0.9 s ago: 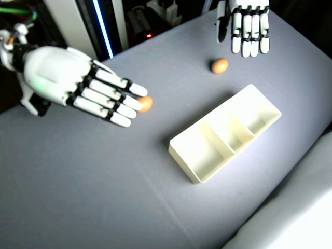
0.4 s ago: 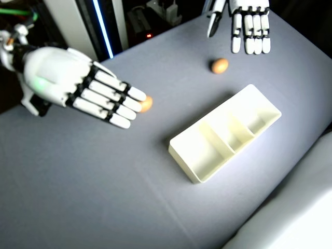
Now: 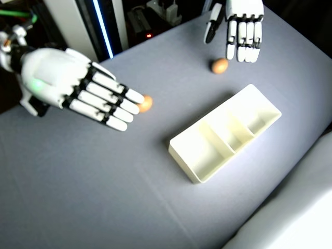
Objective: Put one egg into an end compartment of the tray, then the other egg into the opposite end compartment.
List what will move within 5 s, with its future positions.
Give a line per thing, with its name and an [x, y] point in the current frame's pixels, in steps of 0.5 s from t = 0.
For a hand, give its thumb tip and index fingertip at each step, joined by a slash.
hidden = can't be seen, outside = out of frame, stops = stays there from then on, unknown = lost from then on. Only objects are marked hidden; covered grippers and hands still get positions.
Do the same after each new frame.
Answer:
brown egg: [220, 66] [220, 66] [218, 63] [231, 74] [244, 85] [257, 95] [257, 108] [257, 121] stops
left robot hand: [115, 79]/[143, 100] [115, 80]/[143, 100] [115, 80]/[143, 100] [115, 81]/[143, 101] [115, 81]/[143, 101] [115, 82]/[143, 102] [120, 86]/[150, 99] [126, 91]/[157, 96] [137, 98]/[156, 106] [153, 88]/[171, 96] [171, 84]/[199, 96]
right robot hand: [206, 43]/[230, 59] [205, 53]/[221, 76] [210, 62]/[219, 75] [223, 72]/[233, 85] [235, 81]/[248, 96] [248, 91]/[262, 106] [244, 69]/[260, 83] [239, 48]/[258, 61] [242, 35]/[261, 45] [238, 33]/[258, 44] [236, 34]/[255, 46]

